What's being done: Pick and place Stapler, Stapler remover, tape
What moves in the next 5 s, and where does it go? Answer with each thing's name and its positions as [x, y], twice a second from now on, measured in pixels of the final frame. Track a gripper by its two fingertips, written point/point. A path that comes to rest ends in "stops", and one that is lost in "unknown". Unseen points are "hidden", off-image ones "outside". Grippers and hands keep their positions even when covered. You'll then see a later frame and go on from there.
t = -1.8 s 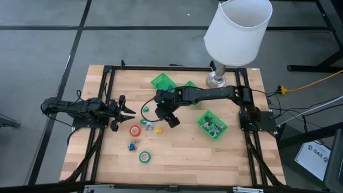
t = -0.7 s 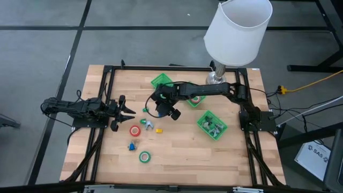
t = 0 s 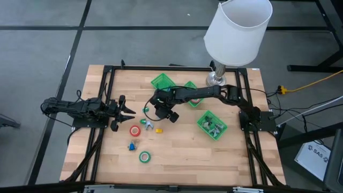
blue mini stapler: hidden hidden hidden hidden [166, 112] [166, 112] hidden hidden hidden hidden [165, 77]
robot's right gripper: [161, 117]/[156, 113] [163, 115]/[159, 111] [163, 116]/[162, 113] [161, 113]/[160, 109] [165, 114]/[163, 106] [167, 114]/[165, 106] [166, 116]/[165, 113] [164, 115]/[164, 112] [161, 102]/[161, 99] [166, 83]/[166, 80] [165, 78]/[166, 75]

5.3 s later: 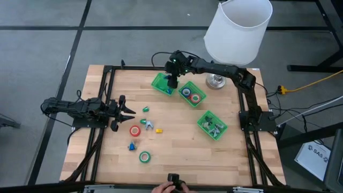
blue mini stapler: [166, 77] [163, 82] [162, 85] stops
robot's right gripper: [165, 78]/[166, 73] [166, 83]/[167, 76] [164, 96]/[164, 89] [162, 116]/[160, 109] [160, 122]/[159, 114] [153, 119]/[155, 111] [151, 133]/[153, 126] [159, 153]/[158, 144] [158, 156]/[154, 148] [152, 163]/[147, 155] [151, 164]/[146, 157]

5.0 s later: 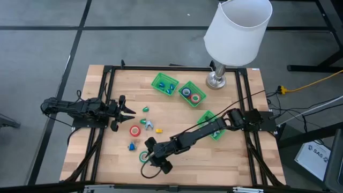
green tape roll: [145, 157] [145, 156] [145, 154] [146, 152] [147, 151] [147, 151] hidden hidden hidden hidden [195, 100]
robot's right gripper: [151, 164]/[146, 157] [150, 163]/[146, 156] [151, 157]/[149, 153] [151, 155]/[150, 154] [152, 158]/[148, 153] [152, 157]/[149, 152] [150, 147]/[150, 146] [152, 132]/[151, 130] [156, 123]/[156, 121] [164, 105]/[164, 104] [189, 102]/[189, 101]

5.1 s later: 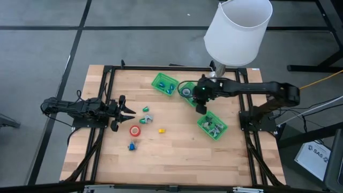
robot's left gripper: [136, 113]/[135, 117] [136, 113]/[135, 117] [136, 113]/[135, 117] [136, 113]/[135, 117] [136, 113]/[135, 117] [136, 113]/[135, 117] [136, 113]/[135, 117] [135, 112]/[134, 116] [136, 112]/[135, 116] [135, 122]/[134, 125] [135, 125]/[135, 129]
robot's right gripper: [192, 102]/[193, 100] [195, 98]/[196, 96] [194, 99]/[194, 97] [194, 100]/[196, 96] [189, 98]/[190, 93] [180, 98]/[181, 93] [173, 104]/[175, 99] [170, 111]/[172, 106] stops

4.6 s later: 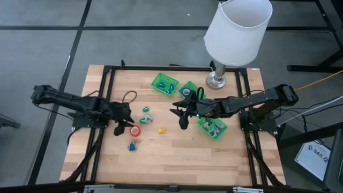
red tape roll: [135, 131] [135, 131] [134, 131] [133, 130] [132, 130] [135, 124] [145, 108] [150, 97] [152, 90] [153, 86] [153, 85]
robot's left gripper: [135, 123]/[134, 126] [136, 126]/[136, 130] [138, 126]/[137, 129] [134, 123]/[133, 127] [132, 123]/[132, 129] [134, 126]/[134, 127] [146, 106]/[147, 107] [152, 91]/[152, 92] [156, 84]/[156, 85] stops
robot's right gripper: [170, 110]/[173, 104] [170, 110]/[173, 104] [170, 111]/[173, 105] [170, 111]/[173, 105] [170, 111]/[173, 105] [170, 110]/[173, 105] [168, 109]/[170, 104] [165, 103]/[166, 96] [164, 98]/[165, 91] [156, 94]/[156, 88] [156, 91]/[156, 85]

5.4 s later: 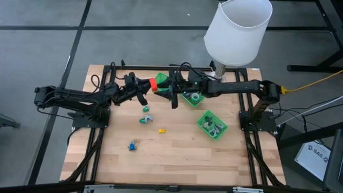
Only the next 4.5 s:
red tape roll: [153, 85] [155, 87] [156, 90] [175, 83] [188, 88] [188, 87] stops
robot's left gripper: [154, 78]/[154, 80] [156, 82]/[156, 83] [157, 88]/[158, 91] [145, 94]/[146, 98] [136, 88]/[136, 94] [134, 96]/[133, 103] [133, 93]/[133, 99] [134, 94]/[134, 100] [136, 96]/[136, 102] [136, 97]/[136, 103]
robot's right gripper: [154, 94]/[154, 88] [153, 93]/[152, 90] [154, 94]/[154, 93] [173, 89]/[173, 88] [187, 92]/[187, 91] [187, 91]/[188, 90] stops

